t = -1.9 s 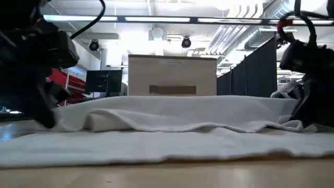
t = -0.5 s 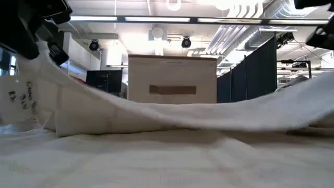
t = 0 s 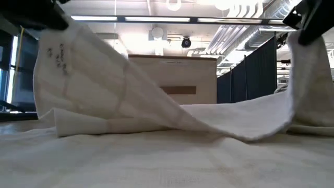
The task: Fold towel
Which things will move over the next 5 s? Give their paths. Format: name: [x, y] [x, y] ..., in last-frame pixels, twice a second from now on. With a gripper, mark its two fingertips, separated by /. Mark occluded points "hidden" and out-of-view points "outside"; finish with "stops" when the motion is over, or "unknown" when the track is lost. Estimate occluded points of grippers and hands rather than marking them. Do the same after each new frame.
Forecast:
white checked towel: [167, 132] [175, 130] [180, 137] [188, 128] [180, 131] [188, 126] [195, 118] [193, 110] [194, 101] stops
left gripper: [64, 29]/[68, 25] [91, 63]/[95, 59] [118, 103]/[123, 100] [113, 114]/[116, 112] [87, 111]/[91, 109] [95, 110]/[99, 107] [88, 98]/[93, 95] [68, 89]/[74, 85] outside outside outside
right gripper: [303, 45]/[299, 40] [333, 70]/[333, 67] [333, 114]/[332, 111] [282, 103]/[279, 100] [333, 70]/[333, 67] [333, 91]/[333, 89] outside outside outside outside outside

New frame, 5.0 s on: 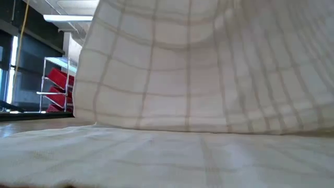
white checked towel: [193, 100] [196, 103] [197, 107] [193, 105] [184, 102] [177, 122] [175, 144] [175, 149] stops
left gripper: outside outside [124, 8]/[127, 5] [101, 7]/[106, 4] [55, 8]/[60, 5] [15, 37]/[20, 34] [1, 81]/[3, 78] [0, 92]/[0, 86] [53, 91]/[55, 87] [81, 108]/[85, 106] [69, 134]/[74, 132]

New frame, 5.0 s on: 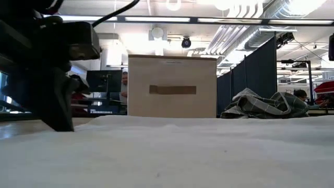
white checked towel: [175, 149] [175, 149] [175, 149] [175, 149] [176, 148] [177, 147] [180, 141] [185, 129] [190, 118] [188, 119] [184, 124]
left gripper: [69, 134]/[74, 132] [85, 119]/[90, 117] [101, 104]/[106, 102] [109, 103]/[114, 101] [112, 112]/[116, 109] [114, 120]/[118, 118] [109, 116]/[113, 113] [100, 102]/[104, 99] [90, 88]/[95, 85] [76, 91]/[81, 88] [51, 100]/[57, 98]
right gripper: outside outside [317, 117]/[311, 114] [319, 118]/[313, 116] [321, 121]/[315, 118] [324, 123]/[317, 121] [327, 109]/[322, 107] [330, 85]/[327, 82] [333, 61]/[333, 57] outside outside

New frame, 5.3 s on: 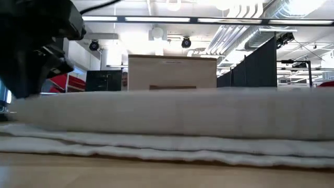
white checked towel: [180, 128] [175, 136] [175, 136] [175, 134] [176, 131] [176, 130] [176, 130] [179, 129] [191, 125] [204, 121] [210, 117]
left gripper: [22, 104]/[30, 102] [34, 101]/[43, 97] [61, 115]/[66, 113] [70, 117]/[74, 115] [82, 117]/[86, 115] [69, 108]/[73, 106] [43, 108]/[48, 105] [28, 114]/[33, 112] [43, 116]/[48, 114] [58, 118]/[64, 117] [70, 120]/[76, 119]
right gripper: outside outside outside [308, 122]/[304, 120] [299, 112]/[295, 110] [313, 97]/[309, 95] [328, 104]/[323, 101] [324, 117]/[319, 114] [302, 96]/[297, 94] [280, 76]/[274, 73] [246, 59]/[240, 55]

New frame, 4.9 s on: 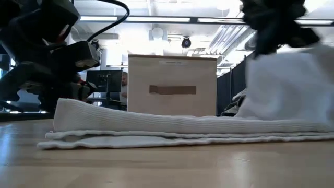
white checked towel: [214, 118] [193, 115] [176, 114] [168, 118] [167, 121] [164, 122] [159, 123] [157, 123] [154, 123] [148, 124] [145, 124]
left gripper: [70, 120]/[76, 119] [70, 120]/[76, 119] [70, 120]/[76, 119] [69, 118]/[75, 116] [88, 84]/[92, 81] [100, 93]/[104, 90] [102, 100]/[107, 98] [98, 70]/[102, 67] [75, 111]/[80, 109] [89, 86]/[93, 82] [123, 74]/[127, 70]
right gripper: [262, 59]/[256, 56] [181, 57]/[174, 51] [124, 65]/[120, 57] [111, 57]/[101, 41] [159, 42]/[152, 31] [221, 85]/[217, 80] [233, 100]/[228, 94] [192, 87]/[187, 83] [197, 106]/[193, 102] [200, 79]/[196, 75] [230, 22]/[225, 18]

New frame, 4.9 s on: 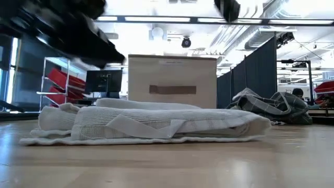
white checked towel: [148, 124] [133, 124] [57, 116] [69, 114] [74, 114] [76, 114] [78, 114] stops
beige storage box with brown handle: [172, 88] [172, 88] [172, 88] [171, 88] [167, 89] [165, 89] stops
left gripper: [121, 63]/[125, 59] [128, 116]/[135, 114] [54, 111]/[61, 110] [72, 110]/[77, 110] [78, 112]/[82, 111] [74, 115]/[77, 115] [69, 119]/[72, 118] [64, 107]/[67, 105] outside outside [111, 48]/[115, 43]
right gripper: [230, 22]/[225, 18] outside outside outside outside outside outside outside outside outside [293, 57]/[288, 55]

